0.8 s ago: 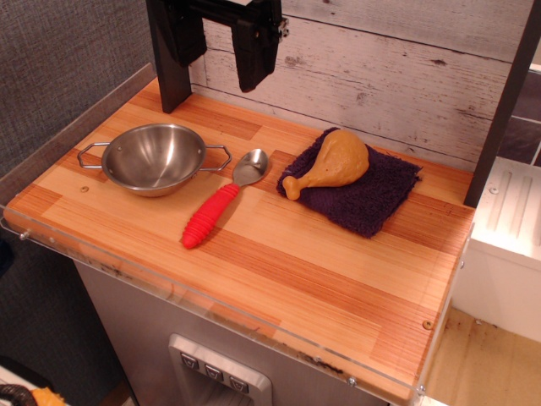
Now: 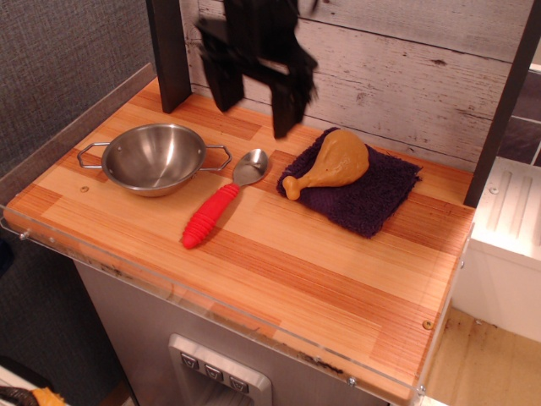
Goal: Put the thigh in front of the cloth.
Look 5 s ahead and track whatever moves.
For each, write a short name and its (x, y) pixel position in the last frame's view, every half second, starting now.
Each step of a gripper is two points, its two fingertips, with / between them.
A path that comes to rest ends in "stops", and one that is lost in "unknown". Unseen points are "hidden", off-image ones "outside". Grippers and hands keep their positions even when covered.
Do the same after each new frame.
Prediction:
toy chicken drumstick: (335, 164) (335, 164) (335, 164) (328, 161) (318, 147) (303, 134) (283, 181) (294, 220) (291, 232) (291, 240) (298, 249)
black robot gripper: (226, 111)/(280, 138) (264, 151)/(309, 179) (276, 167)/(319, 195) (284, 178)/(310, 194) (280, 173)/(298, 183) (261, 163)/(283, 176) (238, 214)/(258, 228) (244, 243)/(261, 258) (245, 239)/(273, 267) (226, 207)/(267, 238) (198, 159)/(249, 184)

